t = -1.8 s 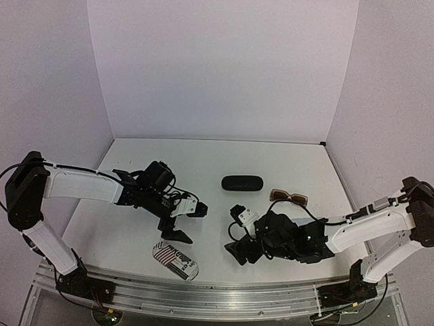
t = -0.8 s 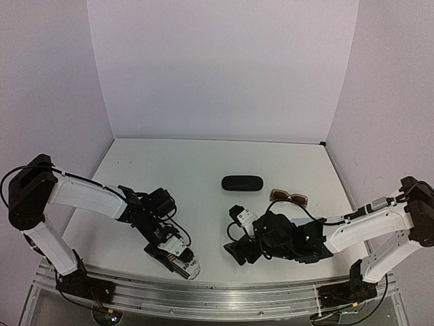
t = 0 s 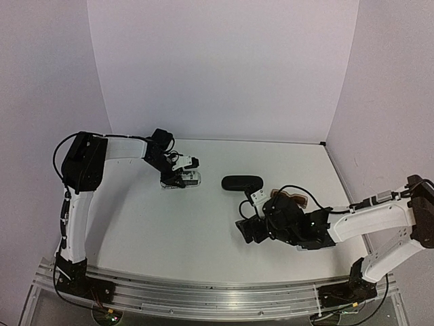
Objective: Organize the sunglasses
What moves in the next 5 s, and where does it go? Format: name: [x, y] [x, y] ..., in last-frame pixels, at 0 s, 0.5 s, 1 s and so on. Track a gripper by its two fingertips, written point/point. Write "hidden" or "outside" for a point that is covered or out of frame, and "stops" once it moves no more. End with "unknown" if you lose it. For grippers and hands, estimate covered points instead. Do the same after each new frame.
black glasses case: [242, 183] [242, 183] [242, 183] [242, 183] [242, 183] [232, 173] [201, 144] [182, 130] [175, 138] [172, 144] [172, 146]
robot's left gripper: [182, 175]/[183, 186] [183, 176]/[183, 189] [182, 176]/[182, 195] [181, 174]/[183, 191] [180, 174]/[181, 194] [181, 149]/[181, 173] [172, 143]/[176, 159] [171, 124]/[165, 137] [168, 122]/[162, 133] [168, 125]/[165, 131] [170, 129]/[166, 136]
robot's right gripper: [237, 224]/[258, 211] [241, 210]/[263, 197] [245, 184]/[263, 168] [240, 174]/[253, 157] [238, 188]/[246, 169] [238, 189]/[241, 180] [206, 144]/[212, 136] [178, 133]/[182, 123] [166, 147]/[171, 135] [164, 149]/[169, 137] [166, 154]/[174, 139]

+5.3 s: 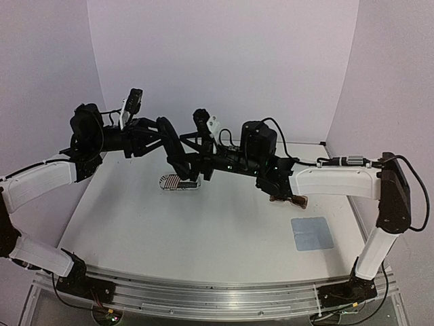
robot's left gripper: [171, 130]/[168, 137] [171, 129]/[169, 136] [172, 132]/[169, 139] [172, 135]/[167, 142] [175, 135]/[166, 152] [175, 137]/[170, 147] [178, 141]/[173, 150] [180, 145]/[176, 153] [177, 145]/[172, 153] stops
robot's right gripper: [170, 159]/[181, 141] [179, 160]/[189, 146] [179, 165]/[187, 150] [177, 169]/[178, 159] [176, 164]/[178, 155] [174, 158]/[176, 150] [179, 162]/[182, 153] [184, 161]/[188, 153] [208, 136]/[213, 134] [188, 153]/[203, 137] [177, 164]/[194, 146]

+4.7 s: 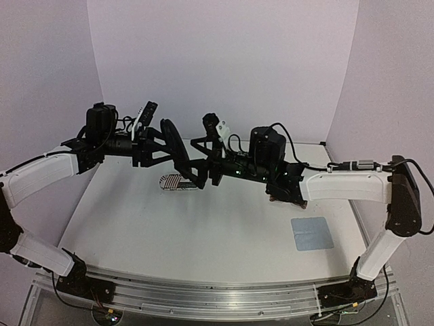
black glasses case: [176, 149] [175, 148] [175, 147] [175, 142] [177, 139] [180, 145] [187, 156] [201, 177] [218, 210] [223, 212] [225, 209]
robot's left gripper: [176, 144]/[175, 153] [175, 144]/[175, 153] [173, 143]/[174, 153] [171, 141]/[173, 151] [174, 143]/[173, 151] [175, 147]/[171, 157] [177, 154]/[169, 170] [163, 150]/[167, 173] stops
robot's right gripper: [177, 164]/[192, 144] [178, 163]/[195, 146] [182, 161]/[199, 148] [190, 152]/[208, 142] [196, 140]/[209, 135] [188, 154]/[193, 149] [192, 161]/[193, 160] [225, 182]/[226, 180] [231, 205]/[231, 204] [229, 210]/[229, 201] [225, 206]/[226, 194]

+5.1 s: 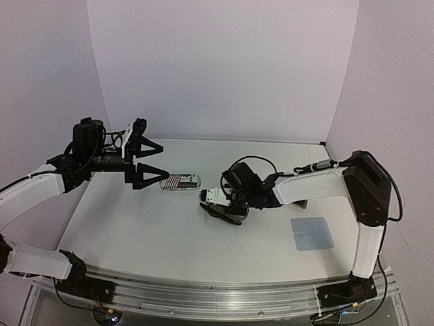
light blue cleaning cloth: [312, 234] [312, 234] [312, 234] [296, 237] [229, 257] [223, 258] [222, 258] [222, 258] [222, 258] [223, 258] [226, 256]
robot's left gripper: [162, 149]/[167, 173] [163, 153]/[167, 177] [163, 156]/[168, 179] [163, 156]/[168, 179] [166, 155]/[169, 181] [174, 198]/[167, 221] [192, 260]/[178, 273] [202, 253]/[191, 265] [204, 257]/[197, 264] [202, 256]/[201, 257] [203, 249]/[203, 250]
robot's right gripper: [225, 206]/[226, 193] [254, 170]/[268, 167] [303, 233]/[303, 233] [286, 241]/[286, 241] [212, 260]/[212, 260] [203, 247]/[223, 239] [238, 291]/[241, 269] [240, 288]/[241, 272] [236, 287]/[238, 273] [236, 283]/[238, 271] [232, 281]/[235, 266]

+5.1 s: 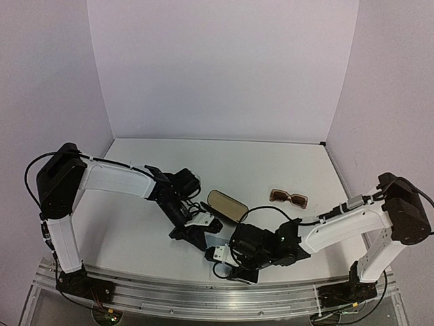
light blue cleaning cloth: [227, 256] [225, 254] [218, 256] [217, 255] [218, 255] [219, 256] [223, 256] [225, 255] [223, 258] stops
robot's left gripper: [206, 248]/[205, 249] [206, 238]/[205, 239] [200, 245]/[198, 248] [198, 260]/[188, 272] [203, 255]/[195, 266] [200, 260]/[199, 262] [202, 249]/[202, 250] [203, 245]/[203, 246] [201, 245]/[201, 246] [209, 237]/[203, 249] [201, 240]/[192, 256]
robot's right gripper: [228, 278]/[231, 263] [215, 269]/[223, 256] [213, 266]/[223, 256] [229, 271]/[237, 268] [220, 272]/[230, 269] [227, 271]/[227, 271] [236, 271]/[236, 271] [238, 259]/[238, 259] [239, 258]/[239, 258] [227, 274]/[239, 269] [223, 284]/[231, 275]

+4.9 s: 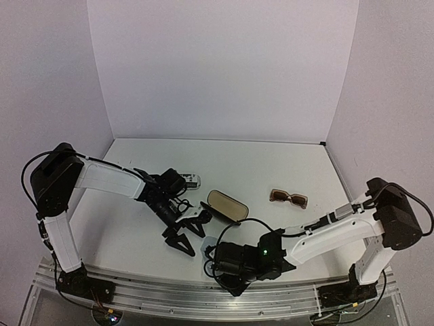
light blue cleaning cloth: [222, 258] [222, 257] [220, 250] [223, 250] [224, 249] [223, 249] [222, 249] [224, 243] [224, 241] [222, 244] [221, 245]
robot's left gripper: [204, 237]/[195, 253] [201, 239]/[191, 256] [204, 237]/[194, 254] [205, 239]/[196, 254] [206, 248]/[199, 259] [204, 248]/[200, 256] [206, 246]/[204, 251] [205, 248]/[205, 249] [204, 227]/[204, 228] [206, 236]/[202, 251] [216, 245]/[213, 258]
robot's right gripper: [223, 286]/[233, 276] [227, 277]/[227, 277] [229, 257]/[229, 257] [234, 250]/[234, 250] [239, 252]/[246, 249] [232, 258]/[240, 254] [231, 261]/[237, 259] [236, 259]/[236, 259] [235, 245]/[235, 245] [228, 240]/[228, 240] [227, 238]/[227, 238]

